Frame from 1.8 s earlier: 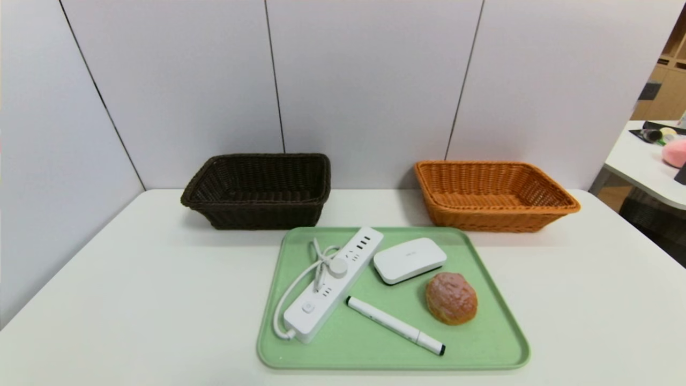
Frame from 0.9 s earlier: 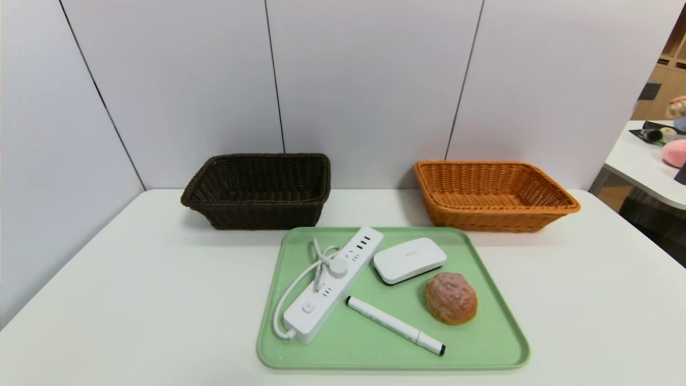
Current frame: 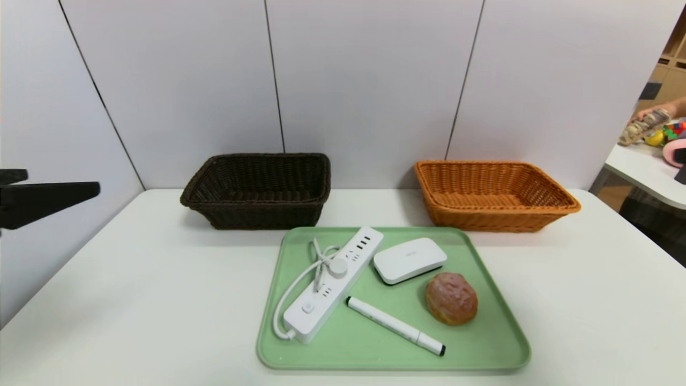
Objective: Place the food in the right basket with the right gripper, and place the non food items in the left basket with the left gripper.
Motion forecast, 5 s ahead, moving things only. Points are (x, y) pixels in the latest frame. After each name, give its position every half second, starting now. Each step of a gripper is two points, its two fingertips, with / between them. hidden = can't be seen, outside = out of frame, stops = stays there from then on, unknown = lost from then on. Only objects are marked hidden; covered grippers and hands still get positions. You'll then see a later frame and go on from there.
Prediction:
round bread bun: (451, 298) (451, 298) (451, 298) (451, 298) (451, 298) (451, 298) (452, 300) (453, 291) (460, 248) (491, 179) (510, 159)
robot's left gripper: (35, 178)/(103, 186) (140, 206)/(205, 214) (172, 214)/(231, 231) (185, 219)/(242, 238) (185, 220)/(242, 239) (187, 215)/(244, 233) (188, 213)/(245, 230) (189, 211)/(246, 228) (186, 208)/(243, 225) stops
robot's right gripper: (663, 161)/outside (519, 204)/(582, 206) (472, 256)/(536, 262) (441, 286)/(504, 292) (429, 291)/(489, 296) (425, 295)/(484, 298) (432, 299)/(474, 300) (440, 300)/(468, 301) (442, 257)/(472, 259) (492, 151)/(521, 159) (500, 158)/(523, 167)

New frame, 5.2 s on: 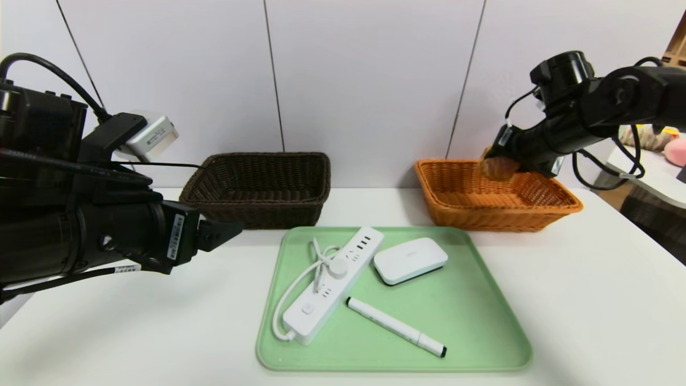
round bread bun: (499, 163) (486, 177) (492, 188) stops
robot's left gripper: (181, 207)/(239, 225) (181, 208)/(240, 225) (184, 210)/(242, 227) (186, 211)/(244, 228) (187, 211)/(245, 227) (185, 214)/(243, 232) (195, 224)/(253, 247) (210, 239)/(266, 270) (254, 252)/(308, 286) (289, 244)/(341, 271) (283, 225)/(338, 237)
robot's right gripper: (491, 158)/(512, 169) (481, 171)/(500, 182) (488, 181)/(506, 192) (486, 178)/(514, 195) (484, 176)/(518, 197) (484, 148)/(525, 173) (525, 119)/(584, 137) (566, 189)/(630, 182) (592, 221)/(658, 211) (617, 233)/(684, 225) (635, 255)/outside

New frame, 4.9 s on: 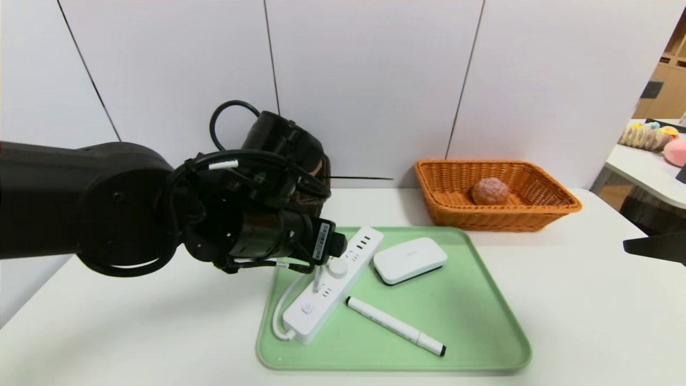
robot's left gripper: (287, 228)/(343, 242) (282, 225)/(336, 230) (287, 238)/(339, 237) (277, 242)/(327, 236) (280, 242)/(330, 236) (288, 247)/(338, 243) (288, 251)/(338, 247) (284, 246)/(333, 241) (286, 250)/(334, 246) (287, 252)/(335, 248) (304, 250)/(319, 249)
robot's right gripper: (631, 249)/outside (648, 259)/outside (655, 264)/outside (659, 277)/outside (658, 281)/outside (656, 281)/outside (658, 279)/outside (657, 282)/outside (660, 281)/outside (657, 276)/outside (644, 263)/outside

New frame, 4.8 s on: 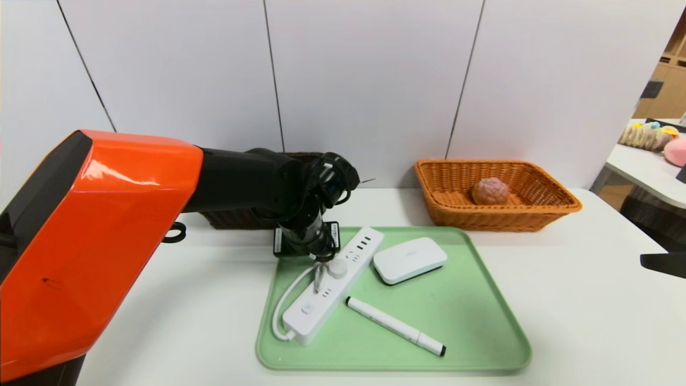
white power strip: (329, 283) (325, 284) (322, 285) (333, 293) (332, 292) (330, 287) (333, 278) (332, 258) (321, 224) (284, 165) (248, 136)
robot's left gripper: (298, 251)/(325, 249) (307, 248)/(309, 247) (311, 245)/(314, 245) (329, 251)/(332, 251) (335, 245)/(337, 245) (336, 240)/(339, 240) (345, 231)/(348, 231) (346, 212)/(349, 212) (335, 180)/(338, 180) (289, 120)/(292, 121) (248, 90)/(251, 91)
robot's right gripper: (647, 264)/outside (642, 260)/outside (639, 260)/outside (638, 262)/outside (641, 267)/outside (647, 269)/outside (653, 277)/outside (659, 289)/outside (661, 293)/outside (661, 291)/outside (666, 295)/outside

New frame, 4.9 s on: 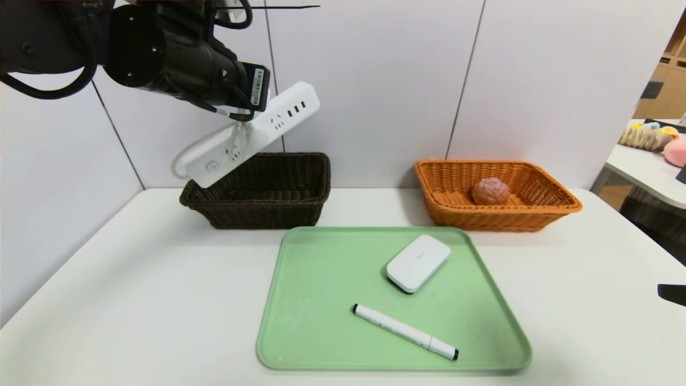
white power strip: (248, 136) (253, 136) (258, 135) (255, 138) (259, 150) (259, 162) (262, 168) (266, 193) (266, 194) (266, 194) hidden
robot's left gripper: (251, 93)/(254, 93) (252, 83)/(255, 84) (259, 97)/(262, 98) (254, 104)/(256, 104) (259, 118)/(261, 119) (260, 132)/(262, 133) (263, 141)/(265, 141) (256, 141)/(274, 147) (248, 130)/(280, 140) (281, 115)/(327, 124) (320, 152)/(372, 178)
robot's right gripper: (666, 293)/outside (674, 301)/outside (677, 302)/outside (674, 306)/outside (675, 308)/outside (673, 307)/outside (671, 306)/outside (667, 305)/outside (667, 307)/outside (666, 310)/outside (671, 314)/outside

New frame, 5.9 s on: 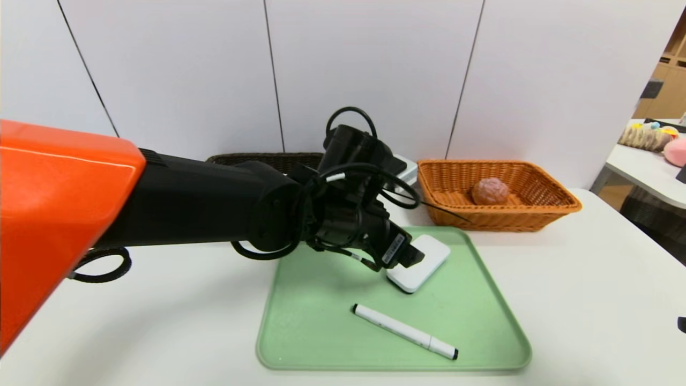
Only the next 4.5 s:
white rounded box device: (418, 264) (418, 264) (418, 264) (418, 264) (418, 264) (414, 265) (411, 258) (398, 206) (321, 148) (264, 152)
robot's left gripper: (378, 219)/(422, 253) (396, 238)/(441, 271) (406, 240)/(452, 272) (408, 241)/(452, 270) (403, 247)/(445, 274) (408, 253)/(435, 270) (404, 250)/(432, 266) (395, 199)/(427, 213) (320, 138)/(351, 144) (247, 142)/(274, 145)
robot's right gripper: (683, 326)/outside (683, 329)/outside (683, 331)/outside outside outside outside outside outside outside (685, 348)/outside

